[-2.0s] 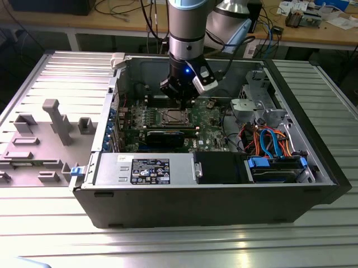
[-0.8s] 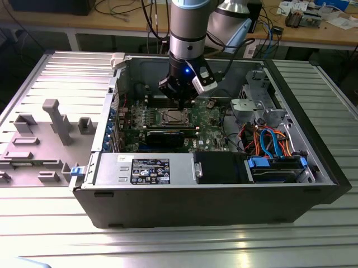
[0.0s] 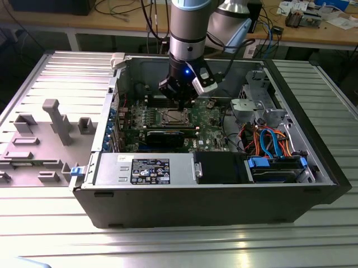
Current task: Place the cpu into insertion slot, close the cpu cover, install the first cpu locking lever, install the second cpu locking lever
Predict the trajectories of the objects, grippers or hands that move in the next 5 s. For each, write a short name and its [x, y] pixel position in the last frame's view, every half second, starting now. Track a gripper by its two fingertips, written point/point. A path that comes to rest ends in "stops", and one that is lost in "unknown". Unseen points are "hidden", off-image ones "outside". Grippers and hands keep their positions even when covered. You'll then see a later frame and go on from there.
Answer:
gripper: [180, 116]/[180, 116] [180, 116]/[180, 116] [180, 114]/[180, 114] [180, 115]/[180, 115] [180, 118]/[180, 118] [180, 120]/[180, 120] [178, 121]/[178, 121] [176, 122]/[175, 122] [174, 124]/[173, 124] [172, 127]/[172, 127] [172, 127]/[172, 127]

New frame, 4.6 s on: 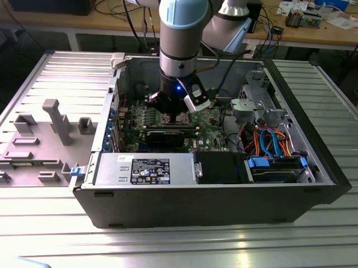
gripper: [172, 127]/[172, 127] [172, 127]/[172, 127] [172, 127]/[172, 127] [172, 127]/[172, 127] [172, 128]/[171, 128] [169, 129]/[169, 129] [166, 129]/[166, 129] [164, 130]/[163, 130] stops

